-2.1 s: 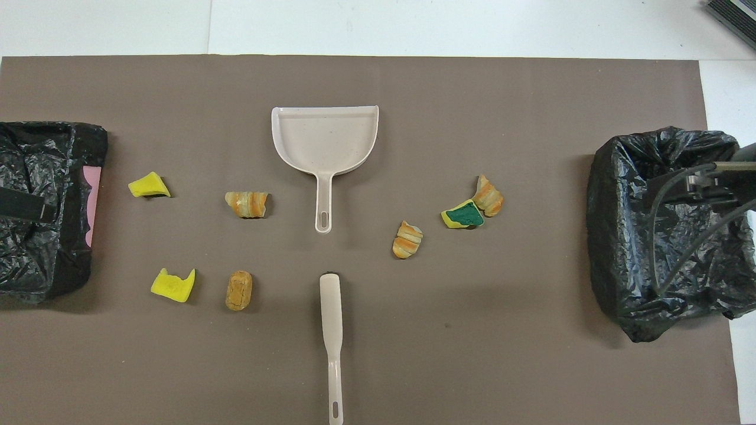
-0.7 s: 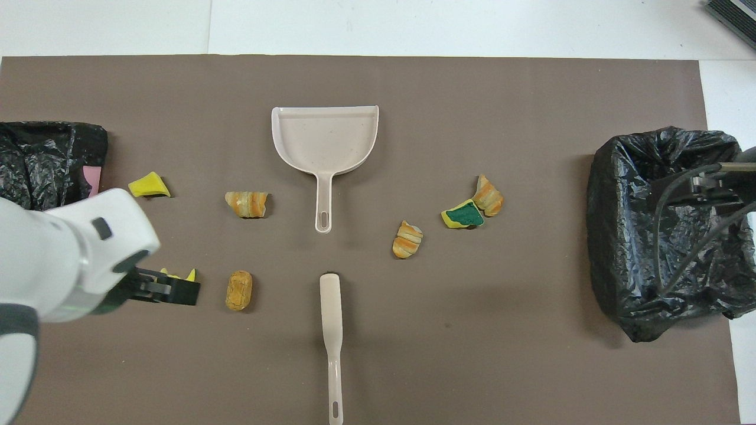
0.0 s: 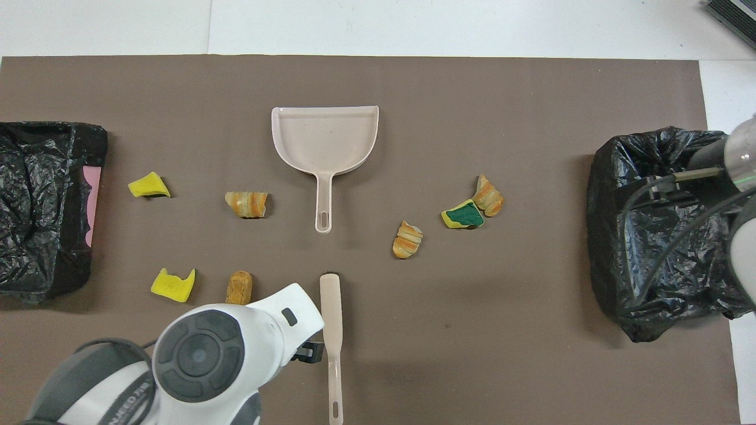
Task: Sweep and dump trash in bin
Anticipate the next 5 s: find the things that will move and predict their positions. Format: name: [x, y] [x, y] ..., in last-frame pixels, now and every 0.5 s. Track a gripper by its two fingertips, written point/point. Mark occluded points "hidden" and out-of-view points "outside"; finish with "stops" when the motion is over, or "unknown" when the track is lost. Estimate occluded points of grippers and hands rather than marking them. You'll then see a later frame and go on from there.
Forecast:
beige dustpan: [325, 151] [325, 151] [325, 151] [325, 151] [325, 151] [325, 151] [323, 150] [323, 143] [313, 148] [310, 173] [316, 209]
beige hand brush: [332, 345] [332, 345] [332, 345] [331, 342] [317, 331] [239, 292] [140, 226] [108, 198] [112, 201] [131, 207] [157, 213]
yellow sponge wedge: [149, 185] [149, 185] [149, 185] [149, 185] [149, 185] [149, 185] [149, 185] [149, 185] [153, 186] [172, 189] [198, 194]
robot's left gripper: [323, 358]/[273, 349] [360, 391]/[314, 382] [356, 392]/[315, 386] [337, 394]/[324, 393] [281, 368]/[267, 366] [208, 334]/[193, 334] [123, 269]/[108, 270] [95, 239]/[80, 237] [101, 249]/[87, 245] [125, 256]/[114, 251] [152, 258]/[142, 250]
robot's right gripper: [633, 196]/[574, 200] [526, 193]/[473, 194] [472, 193]/[421, 192] [430, 187]/[381, 184] [375, 183]/[328, 181] [350, 198]/[307, 201] [336, 207]/[313, 209] [337, 204]/[322, 206] [330, 214]/[315, 218] [362, 232]/[350, 243] [387, 243]/[382, 258]

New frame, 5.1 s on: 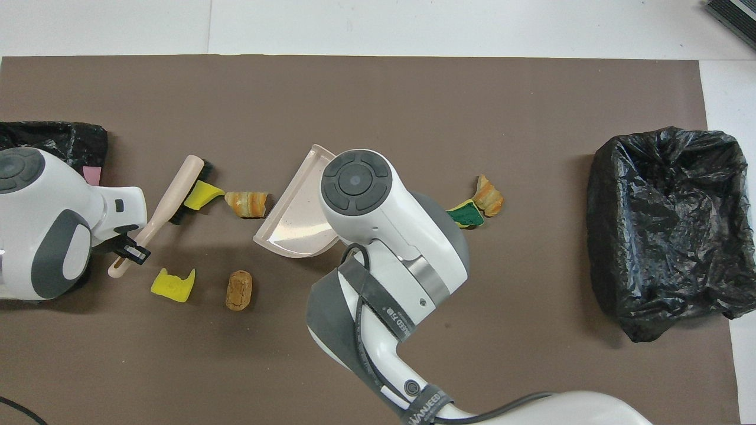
beige dustpan: [317, 215] [328, 241] [330, 242] [332, 245] [331, 252] [331, 257] [327, 263] [320, 267] [314, 268] [316, 269] [327, 264]
beige hand brush: [162, 214] [198, 234] [237, 239] [260, 255] [191, 263] [139, 273] [119, 327] [172, 328] [224, 318] [260, 307] [270, 295]
yellow sponge wedge: [203, 195] [250, 218] [276, 220] [302, 232] [299, 241] [297, 247] [292, 255] [284, 258] [281, 259] [293, 256] [311, 246]
notched yellow sponge piece: [174, 284] [174, 284] [174, 284] hidden [174, 284] [174, 284] [174, 284] [197, 281] [244, 277] [280, 269] [298, 258]
striped croissant piece: [247, 204] [274, 220] [298, 226] [329, 239] [328, 245] [326, 250] [320, 255] [314, 258] [309, 261] [319, 261] [336, 254]
brown bread roll: [239, 290] [239, 290] [239, 290] [239, 290] [239, 290] [239, 290] [239, 290] [239, 290] [258, 306] [285, 311] [305, 304]
robot's left gripper: [151, 261]/[143, 252] [156, 278]/[149, 268] [221, 281]/[210, 274] [245, 301]/[233, 296] [181, 314]/[166, 314] [129, 337]/[112, 340] [138, 374]/[123, 380] [198, 370]/[184, 376] [250, 359]/[237, 363] [288, 346]/[275, 349] [283, 335]/[270, 338]
robot's right gripper: [388, 245]/[384, 260] [394, 246]/[391, 262] [396, 248]/[393, 263] [402, 246]/[399, 261] [401, 245]/[400, 260] [399, 243]/[401, 258] [394, 243]/[395, 259] [385, 248]/[387, 263] [380, 254]/[381, 269] [389, 255]/[390, 270] [406, 249]/[406, 264]

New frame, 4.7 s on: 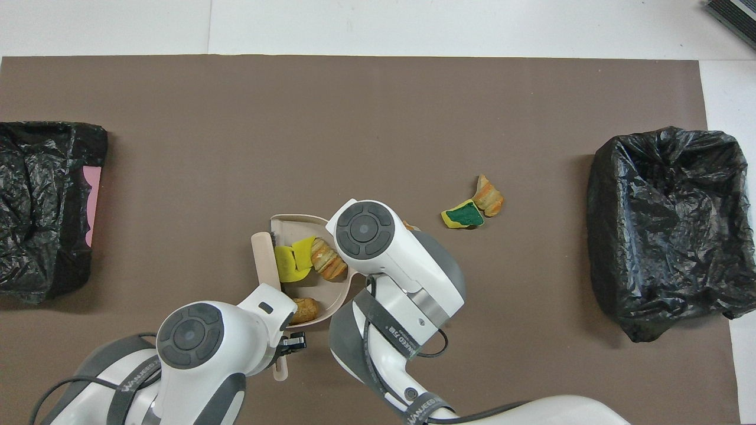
beige dustpan: [319, 269] [334, 260] [361, 224] [407, 194] [497, 179] [595, 177] [692, 198] [742, 228] [755, 239] [755, 235] [670, 220]
beige hand brush: [270, 302] [269, 290] [269, 294] [281, 318] [305, 353] [315, 369] stops
yellow sponge wedge: [302, 253] [317, 240] [344, 204] [389, 174] [477, 160] [572, 158] [671, 179] [694, 209] [668, 225] [660, 222] [660, 222]
notched yellow sponge piece: [291, 264] [303, 253] [329, 216] [374, 188] [464, 174] [558, 171] [655, 194] [672, 217] [647, 230] stops
striped croissant piece: [327, 260] [342, 249] [369, 216] [417, 188] [504, 174] [600, 172] [705, 192] [724, 222] [676, 247] stops
brown bread roll: [299, 309] [309, 300] [334, 265] [381, 238] [474, 223] [567, 222] [667, 248] [711, 274] [691, 278] [697, 276] hidden
robot's left gripper: [293, 340]/[279, 343] [280, 334]/[266, 336] [279, 346]/[266, 347] [304, 391]/[289, 392] [324, 417]/[311, 418] [332, 420]/[305, 423] [338, 360]/[290, 359] [238, 253]/[184, 245] [102, 204]/[32, 191] [73, 202]/outside [71, 210]/outside
robot's right gripper: [400, 252]/[400, 267] [415, 241]/[415, 256] [453, 205]/[453, 220] [539, 176]/[540, 192] [619, 172]/[620, 187] [733, 176]/[734, 194] outside outside outside outside outside

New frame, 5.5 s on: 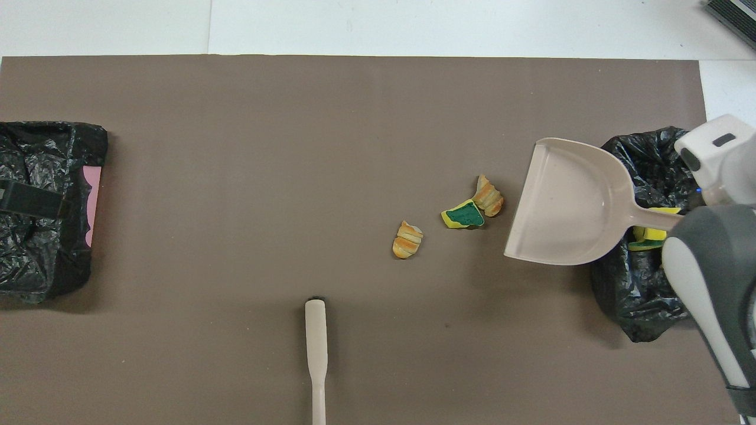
beige dustpan: [579, 204] [459, 162] [410, 158] [351, 163] [339, 161] stops
beige hand brush: [317, 371] [317, 371] [317, 371] [317, 371] [317, 371] [317, 371] [317, 371] [317, 371] [317, 371] [334, 365] [403, 319]
robot's left gripper: [44, 209]/outside [38, 212]/outside [38, 212]/outside [38, 212]/outside [38, 213]/outside [38, 213]/outside [39, 214]/outside [54, 210]/outside [137, 197]/[73, 182] [240, 206]/[187, 194] [318, 213]/[272, 206]
robot's right gripper: [610, 218]/[602, 233] [509, 220]/[495, 228] [427, 224]/[412, 226] [356, 225]/[341, 225] [352, 215]/[316, 214] [352, 277]/[305, 283] [335, 350]/[290, 358] [334, 389]/[302, 392] [325, 396]/[312, 396] [358, 384]/[345, 383] [422, 329]/[409, 328]

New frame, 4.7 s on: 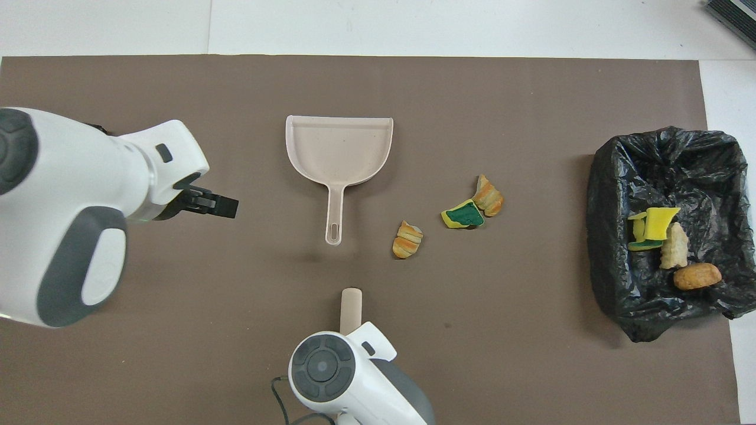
beige dustpan: [339, 161] [339, 161] [339, 161] [339, 161] [340, 158] [323, 159] [297, 165] [297, 188] [297, 238] [300, 249] [301, 258]
beige hand brush: [347, 360] [408, 316] [486, 256] [520, 232] [498, 243] [474, 254] [461, 260] [446, 266] [409, 277] [366, 274] [336, 271]
small striped croissant piece: [408, 240] [408, 240] [408, 240] [408, 240] [408, 240] [404, 243] [398, 247] [392, 251] [376, 263] hidden hidden
green and yellow sponge piece: [463, 215] [463, 215] [463, 215] [463, 215] [447, 218] [426, 221] [413, 222] [398, 226] [362, 237] [323, 245] [295, 252]
pointed croissant piece: [488, 196] [488, 196] [488, 196] [487, 196] [470, 201] [450, 208] [439, 212] [425, 218] [390, 228] [348, 225] [317, 223]
robot's left gripper: [281, 209]/[232, 200] [336, 213]/[292, 208] [350, 216]/[307, 214] [346, 217]/[317, 215] [337, 214]/[323, 212] [287, 210]/[273, 202] [231, 214]/[223, 200] [217, 232]/[215, 216] [224, 252]/[224, 237] [229, 268]/[229, 252] [229, 272]/[229, 257]
robot's right gripper: [384, 367]/[371, 365] [454, 303]/[441, 302] [519, 249]/[507, 251] [534, 244]/[523, 247] [495, 261]/[484, 263] [478, 269]/[466, 271] [460, 279]/[448, 280] [441, 291]/[429, 291] [413, 295]/[401, 295] [358, 287]/[346, 286] [338, 301]/[325, 301]

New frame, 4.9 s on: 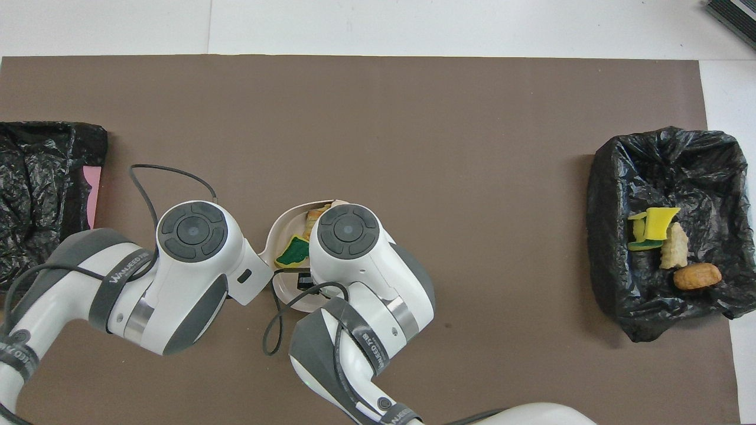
beige dustpan: [301, 257] [301, 258] [301, 259] [302, 260] [302, 261] [297, 258] [272, 250] [179, 231] [30, 201] [0, 187] hidden
beige hand brush: [333, 272] [342, 269] [377, 267] [387, 282] [379, 304] [378, 310] [374, 317] [354, 333] [332, 353] stops
small striped croissant piece: hidden [319, 281] [323, 282] [326, 283] [330, 283] [324, 281] [296, 275] [205, 263] [54, 234] [7, 220] hidden
green and yellow sponge piece: [294, 251] [296, 253] [298, 257] [298, 257] [298, 260] [290, 257] [264, 249] [170, 232] [26, 212] hidden hidden
pointed croissant piece: [317, 223] [318, 224] [319, 225] [319, 226] [317, 227] [310, 223] [286, 214] [195, 193] [43, 164] hidden hidden
robot's left gripper: [229, 271]/[229, 256] [230, 274]/[229, 259] [232, 281]/[228, 258] [238, 290]/[231, 264] [245, 293]/[239, 270] [245, 289]/[242, 275] [193, 267]/[190, 252] [48, 251]/[45, 234] outside outside outside
robot's right gripper: [341, 295]/[329, 294] [349, 299]/[336, 299] [384, 287]/[371, 287] [398, 313]/[385, 314] [388, 333]/[376, 333] [391, 336]/[379, 337] [386, 340]/[373, 340] [348, 366]/[336, 367] [342, 371]/[319, 372] [358, 342]/[308, 343] [411, 294]/[357, 300]

